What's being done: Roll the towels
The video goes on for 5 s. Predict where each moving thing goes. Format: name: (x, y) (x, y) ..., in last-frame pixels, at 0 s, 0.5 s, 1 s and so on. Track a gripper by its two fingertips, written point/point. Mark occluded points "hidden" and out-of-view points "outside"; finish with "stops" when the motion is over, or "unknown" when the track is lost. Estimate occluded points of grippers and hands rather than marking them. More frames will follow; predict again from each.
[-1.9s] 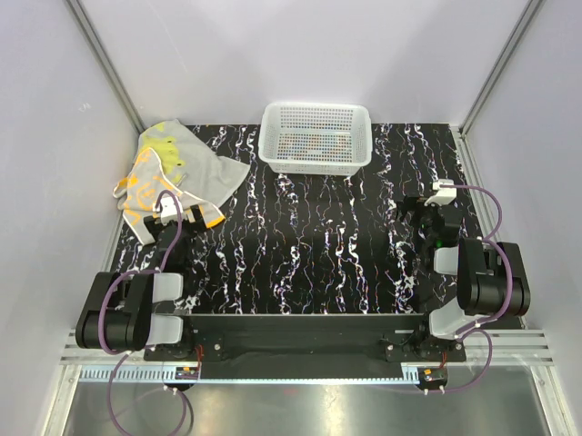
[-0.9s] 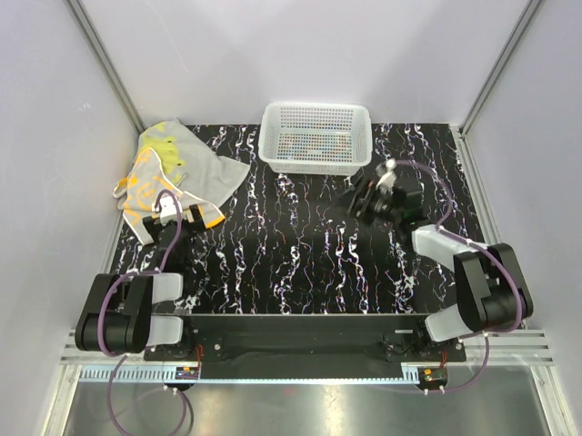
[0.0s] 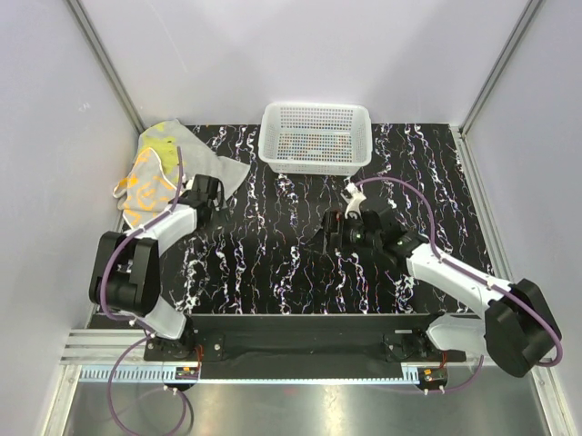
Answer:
orange and grey patterned towel: (159, 200) (159, 200) (159, 200) (162, 196) (181, 203) (221, 235) (303, 247) (298, 247) (301, 244) (301, 244) (286, 238)
robot's left gripper: (197, 234)/(224, 225) (209, 224)/(233, 219) (218, 219)/(224, 218) (220, 218)/(220, 218) (236, 198)/(236, 198) (307, 253)/(307, 253) (374, 217)/(374, 217) (298, 214)/(326, 213) (224, 249)/(252, 243) stops
robot's right gripper: (306, 246)/(327, 246) (312, 255)/(333, 255) (312, 258)/(334, 258) (314, 260)/(335, 259) (323, 260)/(346, 259) (352, 248)/(380, 254) (381, 240)/(410, 255) (361, 244)/(389, 258) (349, 273)/(369, 287) (360, 270)/(367, 275) (360, 237)/(360, 237)

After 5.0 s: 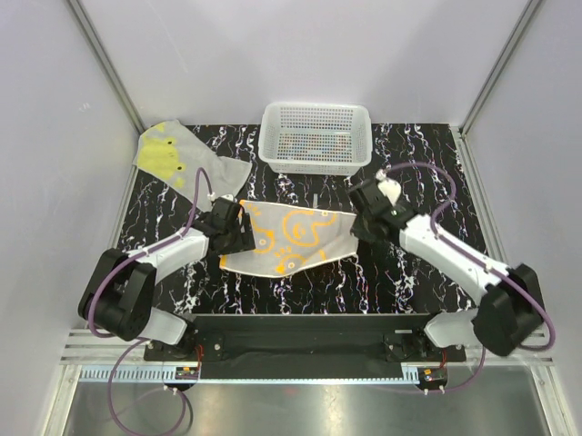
orange and grey patterned towel: (285, 237) (279, 237) (285, 236) (285, 236) (293, 237) (302, 239) (309, 241) (309, 245) (307, 245) (310, 237) (311, 233)
robot's left gripper: (228, 250)/(252, 246) (229, 250)/(252, 246) (229, 250)/(252, 245) (229, 250)/(252, 246) (229, 250)/(252, 246) (220, 256)/(244, 247) (222, 267)/(241, 257) (236, 262)/(236, 262) (229, 269)/(229, 269) (236, 229)/(236, 229) (239, 217)/(239, 217)
robot's right gripper: (357, 233)/(359, 233) (345, 250)/(375, 256) (354, 247)/(370, 255) (347, 240)/(358, 246) (354, 250)/(354, 250) (374, 254)/(374, 254) (385, 267)/(385, 267) (386, 272)/(386, 272) (389, 275)/(389, 275) (388, 242)/(388, 242) (388, 235)/(388, 235)

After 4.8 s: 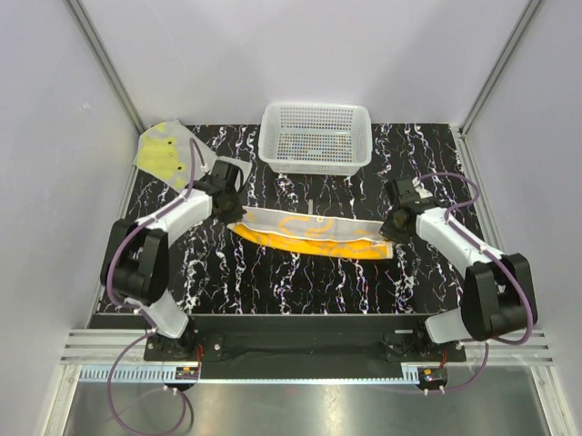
orange and grey patterned towel: (312, 234) (310, 229) (309, 227) (304, 227) (302, 227) (303, 227) (305, 227) (304, 227) (301, 226) stops
robot's left gripper: (239, 220)/(239, 220) (238, 212)/(238, 212) (220, 210)/(239, 202) (207, 224)/(233, 211) (200, 197)/(224, 182) (222, 217)/(231, 211) (229, 214)/(237, 209) (231, 220)/(236, 217) (224, 220)/(239, 213) (228, 224)/(228, 224) (226, 231)/(226, 231)
robot's right gripper: (387, 239)/(387, 239) (386, 228)/(386, 228) (377, 213)/(397, 227) (383, 207)/(408, 224) (368, 211)/(390, 228) (357, 208)/(377, 224) (351, 211)/(370, 226) (349, 211)/(367, 226) (348, 208)/(365, 223) (345, 205)/(362, 220) (345, 202)/(361, 217)

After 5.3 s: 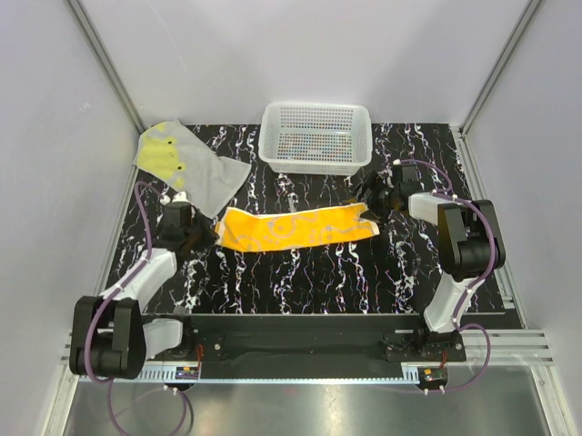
orange and grey patterned towel: (295, 228) (294, 232) (295, 234) (293, 250) (292, 266) (291, 264) (296, 250) stops
robot's left gripper: (218, 236)/(218, 236) (209, 257)/(209, 257) (197, 269)/(218, 250) (224, 264)/(248, 251) (227, 258)/(252, 246) (223, 244)/(248, 232) (246, 205)/(271, 197) (236, 191)/(261, 182) (227, 217)/(254, 210) (229, 233)/(256, 226) (228, 235)/(255, 229)
robot's right gripper: (345, 202)/(361, 217) (345, 201)/(361, 217) (345, 200)/(361, 216) (348, 226)/(365, 242) (337, 274)/(363, 289) (328, 269)/(355, 280) (330, 268)/(358, 279) (331, 274)/(359, 283) (343, 297)/(360, 305) (337, 295)/(346, 301) (346, 300)/(346, 300)

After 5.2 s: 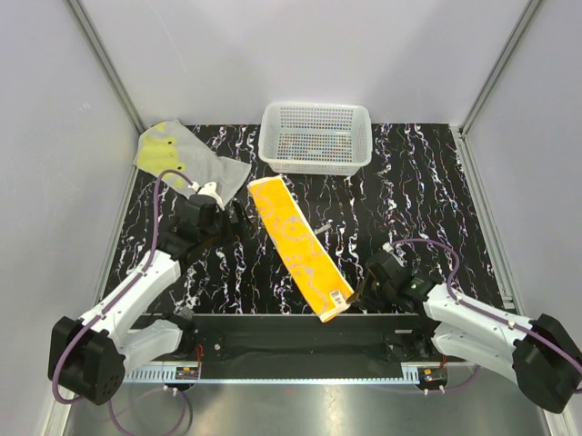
orange and grey patterned towel: (299, 249) (298, 248) (297, 244) (296, 243) (298, 243) (298, 241) (297, 239) (296, 238) (295, 237) (295, 236) (300, 240)
robot's left gripper: (229, 235)/(256, 229) (231, 238)/(258, 233) (243, 240)/(270, 239) (292, 261)/(312, 273) (311, 276)/(327, 291) (321, 276)/(336, 292) (321, 288)/(335, 302) (323, 284)/(337, 297) (319, 281)/(335, 292) (321, 281)/(336, 291) (326, 286)/(347, 304)
robot's right gripper: (350, 302)/(350, 302) (344, 290)/(344, 290) (333, 276)/(333, 276) (330, 272)/(332, 273) (324, 266)/(342, 276) (320, 257)/(346, 271) (330, 243)/(356, 259) (341, 278)/(362, 295) (331, 274)/(345, 286) (327, 277)/(332, 281) (335, 283)/(336, 284)

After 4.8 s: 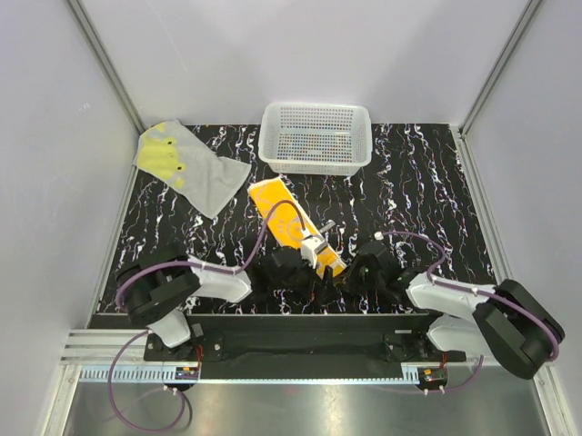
orange and grey patterned towel: (297, 236) (304, 243) (308, 247) (309, 248) (310, 249) (311, 249) (307, 246) (304, 247) (302, 245) stops
robot's left gripper: (323, 282)/(341, 296) (328, 286)/(349, 307) (320, 287)/(332, 300) (327, 293)/(338, 305) (334, 292)/(344, 303) (329, 292)/(336, 297) (321, 292)/(327, 294) (317, 294)/(321, 291) (313, 291)/(318, 288) (311, 293)/(314, 290) (305, 291)/(307, 290)
robot's right gripper: (332, 282)/(333, 283) (342, 288)/(343, 289) (345, 290)/(347, 291) (343, 285)/(354, 294) (348, 273)/(365, 284) (361, 258)/(378, 271) (352, 261)/(365, 269) (342, 270)/(354, 276) (332, 279)/(344, 285) (327, 279)/(340, 287) (325, 278)/(341, 288)

